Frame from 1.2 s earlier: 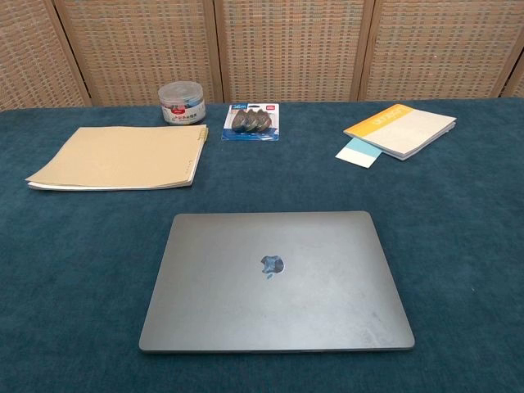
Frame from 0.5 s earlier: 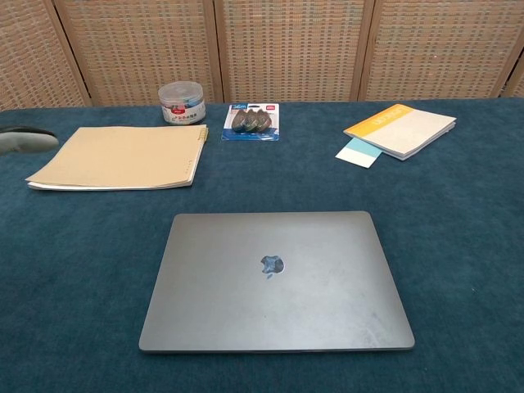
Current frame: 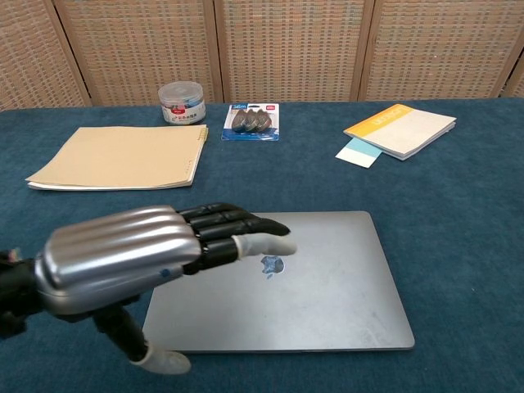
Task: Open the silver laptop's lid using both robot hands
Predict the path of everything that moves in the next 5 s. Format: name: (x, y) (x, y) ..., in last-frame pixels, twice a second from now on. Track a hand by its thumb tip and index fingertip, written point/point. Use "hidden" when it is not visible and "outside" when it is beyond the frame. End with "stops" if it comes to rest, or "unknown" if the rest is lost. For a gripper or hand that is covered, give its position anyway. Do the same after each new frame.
silver laptop: (275, 281) (275, 281) (275, 281) (279, 273) (284, 261) (287, 236) (289, 223) stops
left robot hand: (189, 365)/(296, 247) (255, 361)/(361, 271) (270, 365)/(369, 281) (278, 345)/(363, 274) (285, 317)/(358, 258) (291, 269)/(349, 222) (296, 230)/(345, 185) (298, 210)/(348, 166) (293, 197)/(344, 154) (292, 192)/(342, 149) (292, 190)/(341, 147)
right robot hand: outside outside outside outside outside outside outside (522, 246)/(451, 210) (486, 251)/(414, 239) (450, 246)/(391, 255) (422, 239)/(371, 254)

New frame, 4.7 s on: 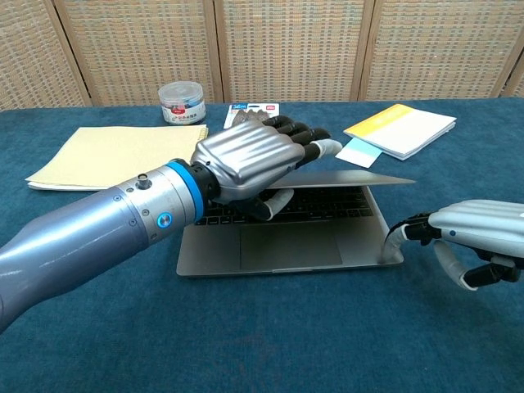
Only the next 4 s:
silver laptop: (287, 222) (287, 222) (286, 220) (286, 211) (285, 190) (285, 174) (284, 168) stops
left robot hand: (292, 191)/(341, 147) (292, 190)/(341, 147) (287, 178)/(336, 133) (287, 155)/(336, 108) (288, 119)/(326, 75) (288, 91)/(319, 48) (282, 73)/(312, 31) (275, 65)/(302, 22) (269, 61)/(297, 17)
right robot hand: (437, 243)/(384, 259) (412, 236)/(362, 251) (397, 250)/(350, 265) (396, 251)/(350, 265) (392, 256)/(347, 273) (390, 259)/(345, 277) (389, 257)/(344, 276) (393, 255)/(348, 274) (396, 253)/(352, 272)

